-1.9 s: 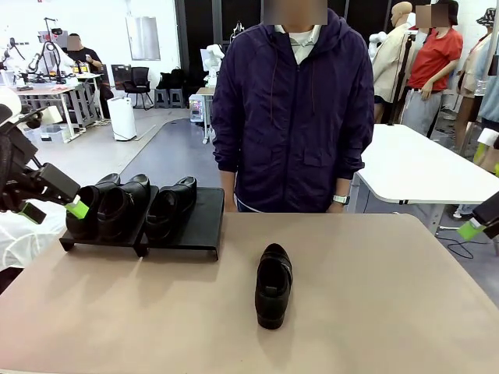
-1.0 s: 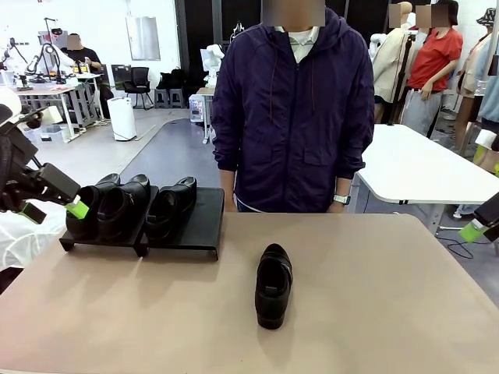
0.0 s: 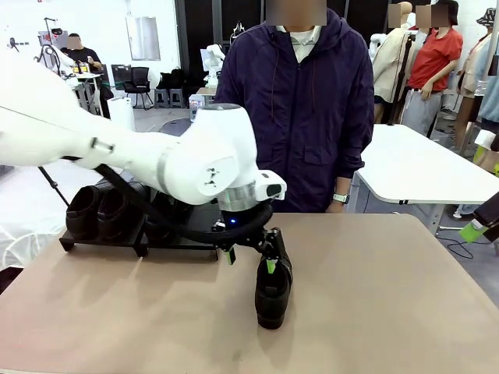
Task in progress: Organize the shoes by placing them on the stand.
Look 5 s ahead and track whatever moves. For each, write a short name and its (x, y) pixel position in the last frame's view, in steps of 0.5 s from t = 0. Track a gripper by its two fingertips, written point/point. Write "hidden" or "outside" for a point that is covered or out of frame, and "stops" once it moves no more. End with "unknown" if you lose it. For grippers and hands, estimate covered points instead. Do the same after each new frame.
black leather shoe: (274, 285) (274, 285) (274, 285) (273, 285) (272, 285) (271, 285) (264, 263) (221, 203) (177, 200) (191, 197) (203, 193)
robot's left gripper: (270, 267)/(233, 259) (275, 267)/(239, 259) (275, 274)/(239, 273) (272, 280)/(236, 279) (266, 281)/(243, 280) (259, 282)/(256, 281) (257, 261)/(257, 261) (201, 194)/(201, 194) (158, 202)/(158, 202) (170, 203)/(170, 203) (190, 190)/(190, 190)

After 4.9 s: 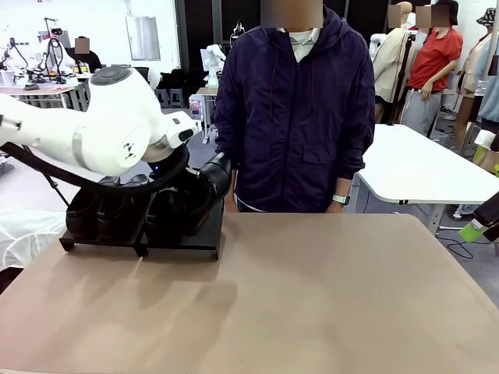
black leather shoe: (203, 194) (202, 190) (200, 194) (201, 197) (202, 200) (202, 205) (203, 208) (206, 208) stops
robot's left gripper: (188, 193)/(188, 193) (189, 189)/(189, 189) (186, 195)/(186, 195) (193, 197)/(193, 197) (190, 200)/(190, 200) (191, 202)/(189, 202) (200, 199)/(182, 200) (208, 191)/(178, 192) (198, 174)/(168, 172) (155, 175)/(131, 177) (64, 228)/(31, 234)

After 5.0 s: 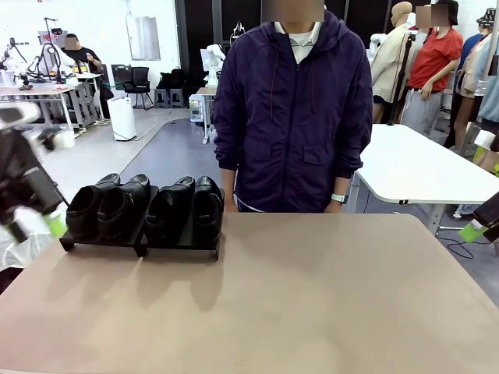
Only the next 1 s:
robot's left gripper: (64, 228)/(31, 234) (50, 246)/(16, 251) (54, 242)/(20, 247)

